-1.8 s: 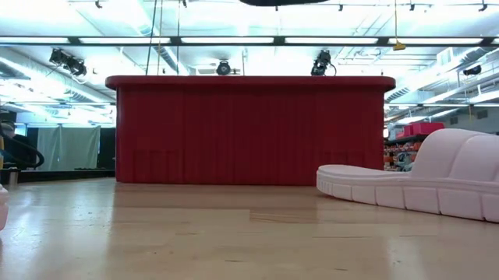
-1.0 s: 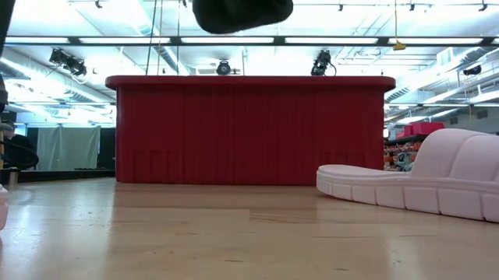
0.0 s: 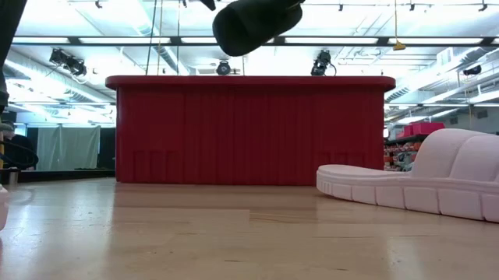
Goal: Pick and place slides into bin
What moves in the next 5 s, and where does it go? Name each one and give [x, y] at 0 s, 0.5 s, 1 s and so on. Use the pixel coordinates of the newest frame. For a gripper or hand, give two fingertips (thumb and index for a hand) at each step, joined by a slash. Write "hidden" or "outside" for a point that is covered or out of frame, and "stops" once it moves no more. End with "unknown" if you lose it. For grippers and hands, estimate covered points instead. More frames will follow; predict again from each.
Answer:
black slide sandal: [259, 19] [258, 18] [258, 16] [257, 15] [249, 14] [233, 25] [223, 42] hidden hidden hidden hidden
robot's left gripper: [213, 11]/[220, 2] [216, 18]/[223, 9] [217, 18]/[224, 9] [221, 27]/[226, 21] [221, 25]/[224, 23] [217, 27]/[222, 26] [205, 61]/[208, 61] [191, 124]/[195, 124] [188, 142]/[197, 141] [175, 140]/[189, 139] [202, 114]/[203, 114]
robot's right gripper: [261, 15]/[261, 15] [260, 16]/[260, 16] [261, 19]/[261, 20] [259, 15]/[259, 15] [270, 18]/[270, 16] outside outside outside outside stops

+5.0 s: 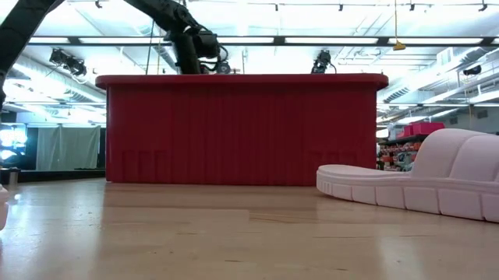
hand on the right: outside outside outside outside outside outside outside outside outside [424, 16]/[451, 40] [405, 41]/[432, 67]
robot's left gripper: [201, 114]/[202, 113] [197, 139]/[198, 139] [192, 135]/[193, 135] [243, 115]/[244, 114] [232, 124]/[240, 120] [248, 94]/[248, 94] [231, 2]/[231, 2] outside outside [220, 3]/[220, 3] [220, 3]/[220, 3]
robot's right gripper: outside outside outside outside outside [297, 44]/[297, 44] [251, 97]/[251, 97] [248, 139]/[248, 139] [237, 144]/[237, 144] [244, 143]/[244, 143] [243, 150]/[243, 150]

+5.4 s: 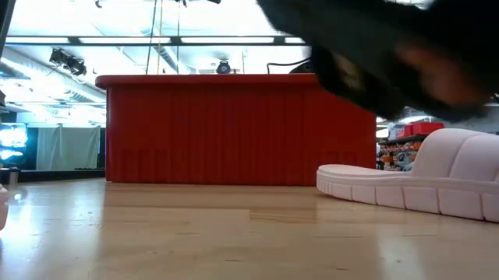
hand on the right: [405, 54]/[438, 87] outside [448, 0]/[479, 28] outside outside outside outside outside outside outside outside
robot's left gripper: [220, 3]/[220, 3] [220, 3]/[220, 3] [220, 3]/[220, 3] [217, 13]/[218, 13] [248, 75]/[248, 75] [249, 149]/[249, 149] [229, 156]/[229, 156] [224, 153]/[224, 153] [264, 108]/[266, 106] [269, 139]/[275, 135] [273, 153]/[279, 149]
robot's right gripper: [240, 151]/[240, 151] [239, 138]/[239, 138] [234, 141]/[234, 141] [234, 131]/[234, 131] [264, 51]/[264, 51] [295, 21]/[295, 21] [292, 31]/[292, 31] [292, 34]/[292, 34] [313, 48]/[313, 48] [318, 44]/[319, 47] [317, 43]/[318, 47]

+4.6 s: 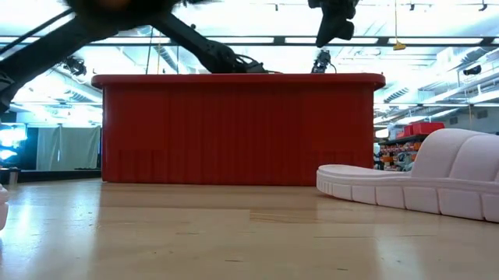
black slide sandal: hidden hidden hidden [239, 68] [238, 64] [238, 59] [239, 57] [239, 57] [238, 57] [237, 57] [282, 72]
robot's left gripper: [269, 146]/[276, 141] [273, 154]/[279, 150] [276, 136]/[276, 135] [257, 71]/[258, 71] [243, 41]/[243, 40] [242, 41]/[242, 41] [242, 41]/[242, 41] [243, 41]/[244, 41] [243, 41]/[243, 41] [243, 44]/[244, 44] [278, 61]/[278, 61]
robot's right gripper: [318, 43]/[319, 47] [317, 43]/[318, 47] [313, 46]/[314, 49] [313, 78]/[315, 80] [311, 130]/[311, 130] [295, 163]/[295, 163] [280, 133]/[280, 133] [303, 159]/[303, 159] [249, 145]/[249, 145] [268, 145]/[268, 145] [300, 59]/[300, 59]

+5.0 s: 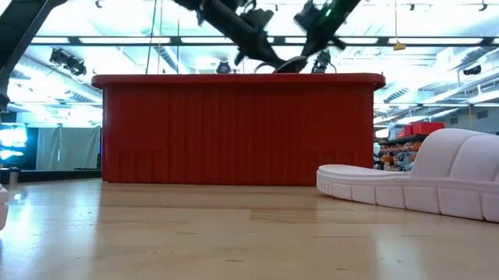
robot's left gripper: [278, 61]/[278, 61] [308, 115]/[308, 115] [309, 131]/[311, 129] [302, 133]/[311, 124] [269, 120]/[273, 117] [258, 144]/[264, 141] [253, 153]/[258, 150] [256, 146]/[256, 146] [250, 143]/[250, 142] [250, 146]/[250, 145] [242, 145]/[243, 145]
robot's right gripper: [300, 59]/[300, 59] [326, 12]/[326, 12] [319, 15]/[319, 15] [319, 15]/[319, 15] [334, 26]/[334, 26] stops

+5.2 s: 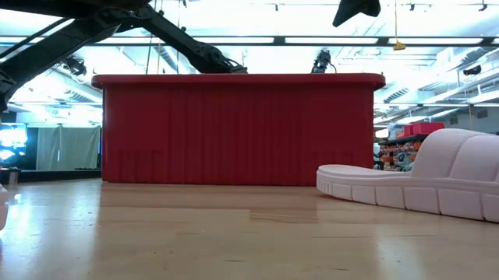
robot's left gripper: [240, 146]/[246, 144] [247, 143]/[260, 139] [296, 130]/[302, 124] [305, 149]/[314, 144] [302, 150]/[312, 144] [306, 147]/[306, 147] [306, 145]/[310, 141] [311, 147]/[323, 137] [313, 151]/[320, 144] [310, 152]/[311, 151] [309, 130]/[309, 128]

